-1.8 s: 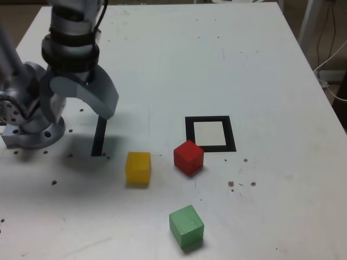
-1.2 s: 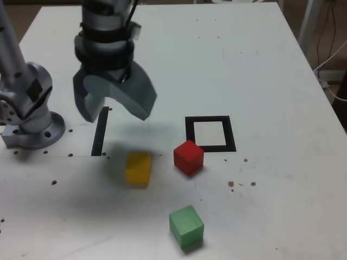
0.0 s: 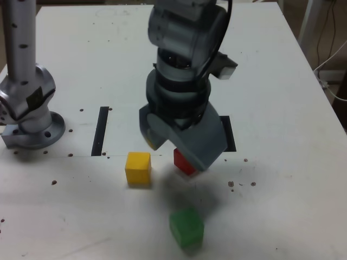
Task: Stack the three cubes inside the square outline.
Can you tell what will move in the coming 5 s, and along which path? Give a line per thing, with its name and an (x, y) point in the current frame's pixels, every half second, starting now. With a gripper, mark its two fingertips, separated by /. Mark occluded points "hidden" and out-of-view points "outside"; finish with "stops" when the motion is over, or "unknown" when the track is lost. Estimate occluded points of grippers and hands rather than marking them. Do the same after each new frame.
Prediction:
red cube: (189, 158) (189, 158) (189, 158) (189, 158) (188, 157) (189, 144) (199, 123) (205, 121) (208, 124) (211, 126) (211, 126)
gripper: (209, 175)/(166, 142) (213, 168)/(172, 138) (211, 177)/(178, 151) (189, 160)/(181, 154) (189, 160)/(181, 154) (191, 149)/(181, 144) (200, 125)/(190, 122) (209, 129)/(199, 127) (216, 132)/(201, 128) (240, 138)/(197, 127) (229, 115)/(182, 106)

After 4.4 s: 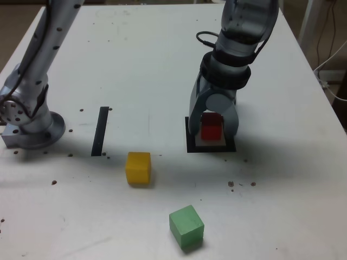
yellow cube: (138, 168) (138, 168) (138, 168) (138, 168) (138, 168) (138, 168) (136, 167) (132, 164) (165, 134) (197, 104) (209, 105)
gripper: (240, 138)/(196, 127) (234, 119)/(187, 110) (192, 126)/(143, 112) (168, 152)/(117, 135) (159, 177)/(112, 158) (142, 185)/(116, 174) (132, 182)/(122, 178) (131, 179)/(121, 175) (165, 137)/(154, 134) (196, 118)/(185, 116) (206, 119)/(197, 116)

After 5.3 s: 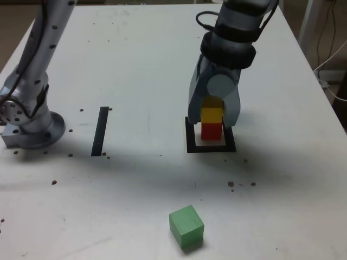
green cube: (187, 226) (187, 226) (187, 226) (187, 226) (187, 226) (187, 226) (187, 226) (187, 226) (187, 226) hidden (178, 223)
gripper: (210, 123)/(200, 121) (211, 125)/(201, 122) (233, 132)/(201, 123) (242, 133)/(196, 120) (244, 115)/(194, 103) (226, 155)/(171, 132) (228, 199)/(178, 160) (216, 231)/(173, 187) (205, 244)/(171, 205) (181, 227)/(173, 217) (180, 227)/(173, 219)

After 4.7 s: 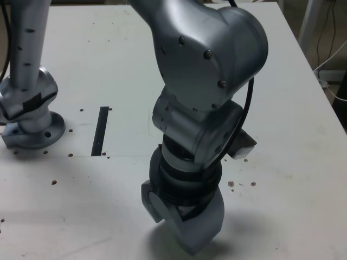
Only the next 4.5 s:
green cube: hidden (178, 223) (182, 176) (204, 111) (207, 103) (209, 95) (212, 96) stops
gripper: (180, 227)/(173, 218) (179, 227)/(172, 218) (184, 181)/(175, 174) (209, 114)/(198, 111) (207, 93)/(197, 91) (211, 99)/(201, 97) (238, 105)/(203, 97) (250, 107)/(200, 96) (222, 83)/(171, 73) (159, 96)/(110, 80)

